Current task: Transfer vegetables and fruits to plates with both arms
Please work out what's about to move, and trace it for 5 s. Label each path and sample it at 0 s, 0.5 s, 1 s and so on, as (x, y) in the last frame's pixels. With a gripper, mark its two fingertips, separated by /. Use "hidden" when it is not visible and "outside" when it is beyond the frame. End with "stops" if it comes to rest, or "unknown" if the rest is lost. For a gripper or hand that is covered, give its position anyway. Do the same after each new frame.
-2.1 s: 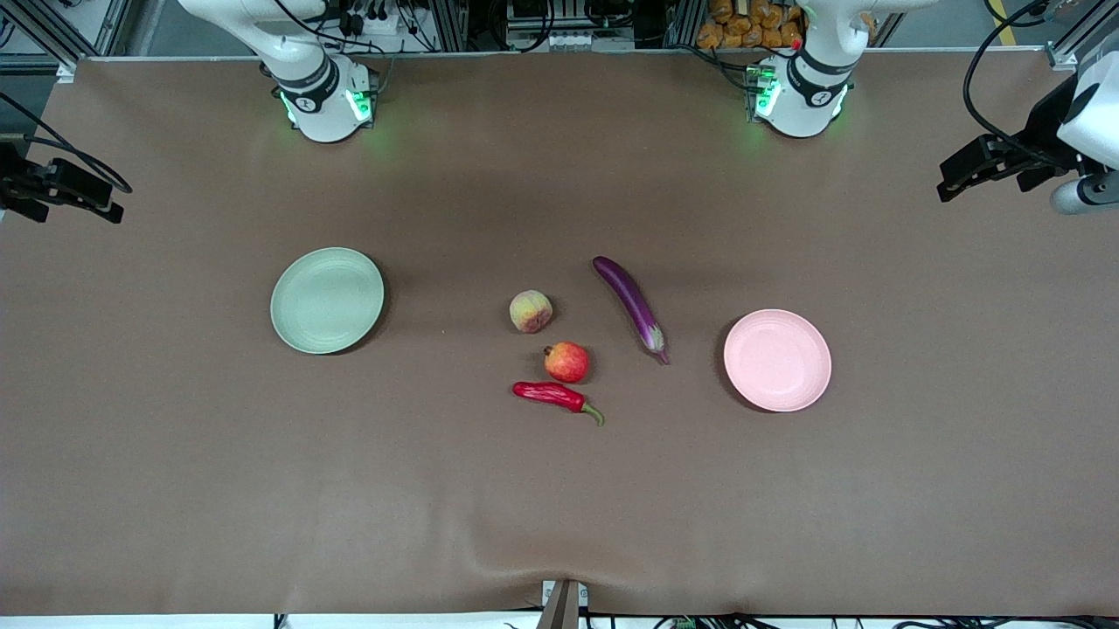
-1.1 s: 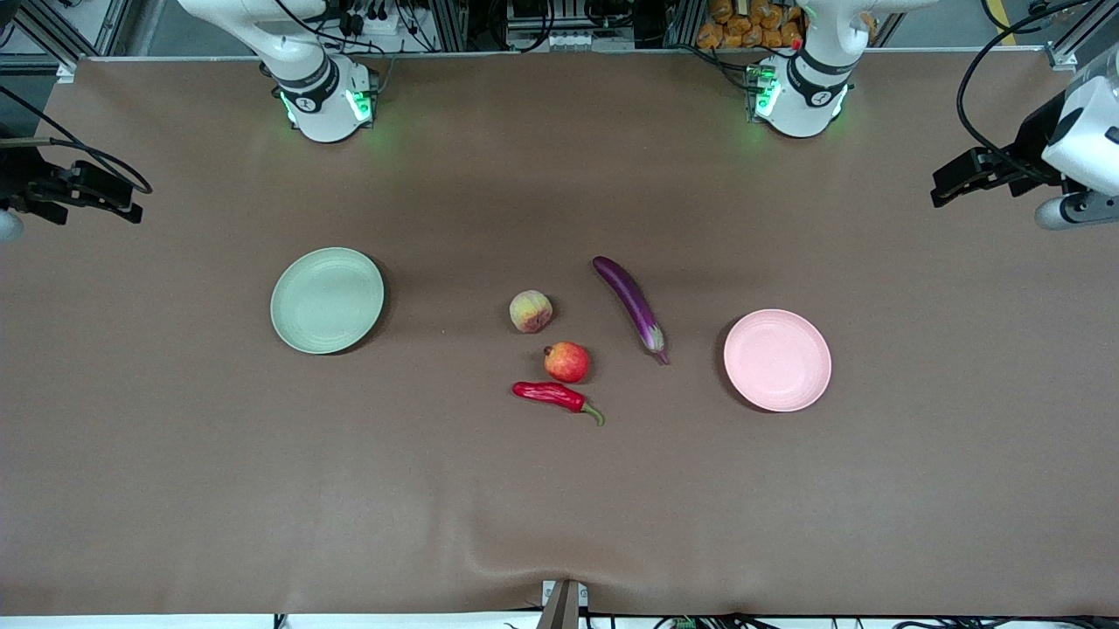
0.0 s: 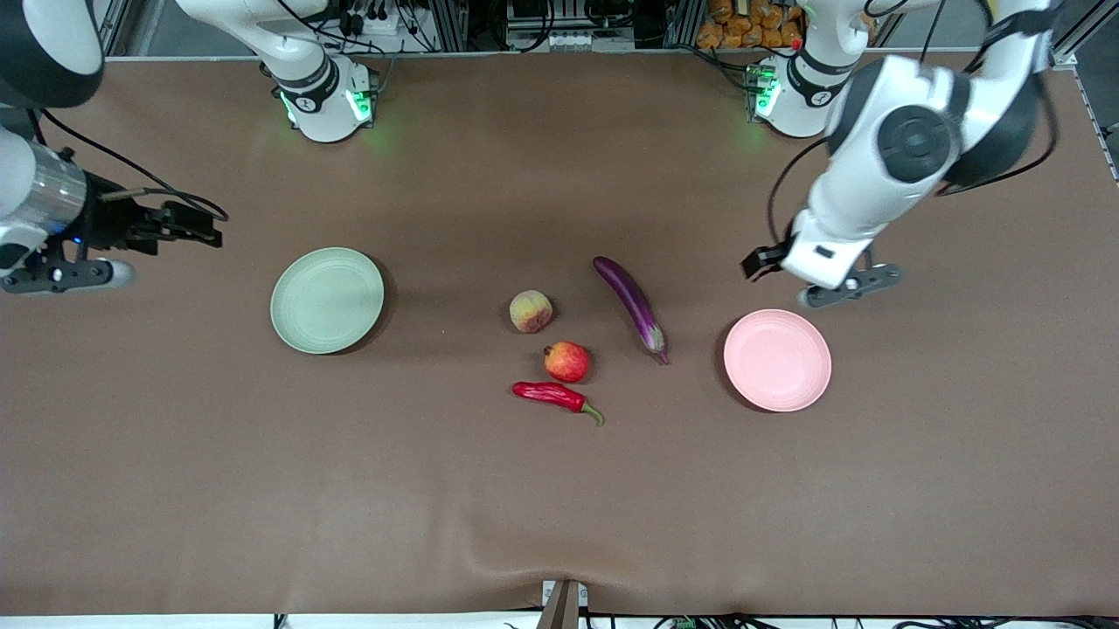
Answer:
purple eggplant: (633, 306) (633, 306) (634, 309) (636, 314) (651, 322) (744, 347) (810, 365) (812, 364) (811, 361) stops
red pomegranate: (566, 362) (566, 362) (566, 359) (565, 355) (565, 351) (565, 351) (565, 351) (565, 351) (555, 354) (542, 358) (477, 354)
robot's left gripper: (758, 277)/(811, 261) (663, 308)/(705, 286) (621, 311)/(651, 290) (620, 311)/(644, 295) (638, 327)/(652, 316) (732, 357)/(748, 347) (809, 371)/(826, 363) (811, 370)/(828, 363) (796, 362)/(813, 356) (792, 361)/(814, 353) (778, 369)/(822, 355)
robot's right gripper: (158, 247)/(218, 240) (254, 293)/(310, 287) (343, 322)/(395, 322) (421, 334)/(466, 340) (471, 338)/(514, 348) (511, 330)/(555, 334) (533, 351)/(578, 342) (545, 355)/(588, 340) (553, 357)/(590, 343) (547, 360)/(588, 355) (453, 346)/(496, 349)

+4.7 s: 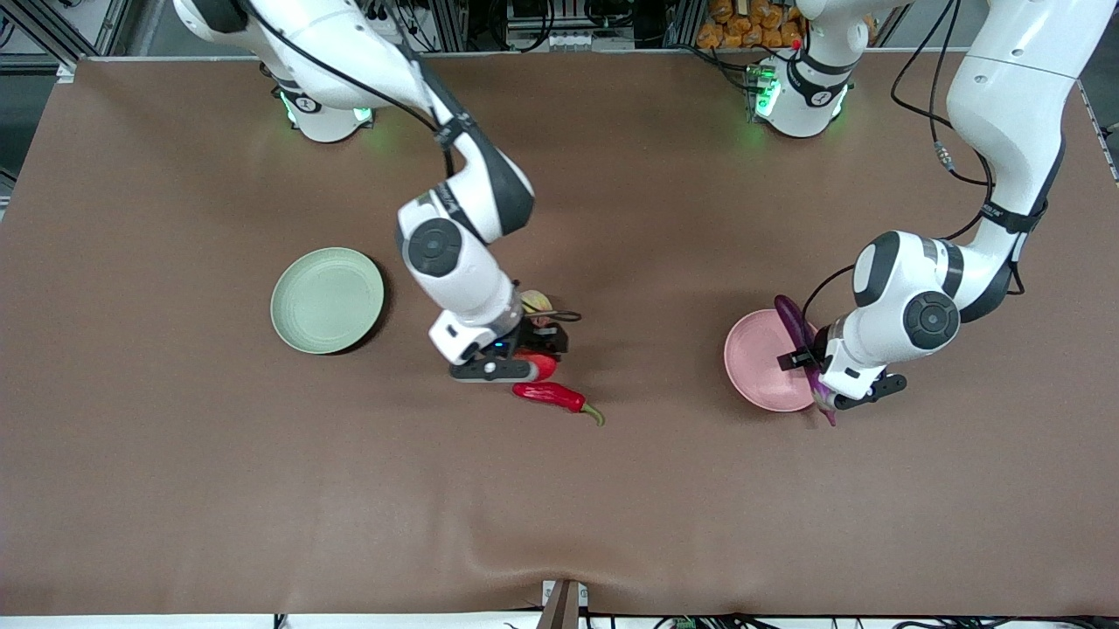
red pomegranate: (537, 360) (432, 349) (365, 327) (342, 314) (318, 301) (297, 290) (296, 288) hidden hidden (292, 285) (292, 285)
red chili pepper: (556, 397) (556, 397) (556, 397) (556, 397) (556, 397) (556, 397) (556, 397) (562, 400) (572, 407) (654, 403) (716, 380)
robot's left gripper: (786, 363)/(820, 351) (754, 367)/(799, 352) (642, 349)/(684, 325) (586, 376)/(612, 337) (551, 390)/(567, 350) (548, 400)/(563, 361) (547, 406)/(561, 370) (547, 405)/(557, 379) (552, 408)/(560, 393) (644, 416)/(656, 401) (741, 386)/(756, 374)
robot's right gripper: (511, 358)/(554, 357) (411, 343)/(454, 344) (346, 325)/(388, 320) (272, 326)/(314, 319) (270, 315)/(310, 308) (279, 287)/(315, 283) (282, 286)/(317, 281) (270, 295)/(310, 290) (306, 312)/(350, 308) (401, 302)/(442, 314) (473, 303)/(508, 328)

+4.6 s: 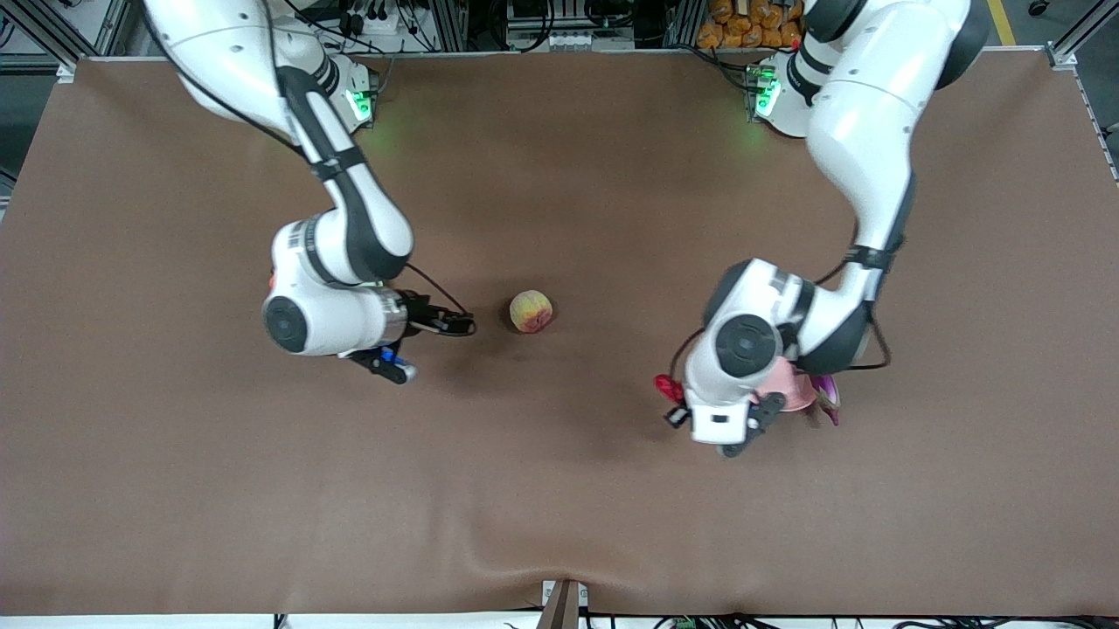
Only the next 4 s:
red chili pepper: (685, 400) (728, 372) (750, 362) (755, 365) (760, 369) stops
yellow-pink peach: (532, 311) (532, 311) (511, 311) (474, 310) (437, 310) (395, 305) (347, 297) (335, 285) (336, 271)
robot's left gripper: (685, 411)/(698, 398) (745, 377)/(761, 367) (750, 369)/(768, 359) (753, 380)/(799, 360) (803, 378)/(858, 359) (857, 315)/(922, 297) (929, 250)/(999, 242) (918, 213)/(990, 206) (919, 207)/(990, 200)
robot's right gripper: (430, 300)/(469, 317) (485, 303)/(519, 328) (502, 300)/(535, 324) (517, 297)/(542, 313) (467, 302)/(494, 316) (349, 289)/(380, 296) (311, 292)/(341, 298) (268, 310)/(313, 318) (122, 282)/(184, 283)

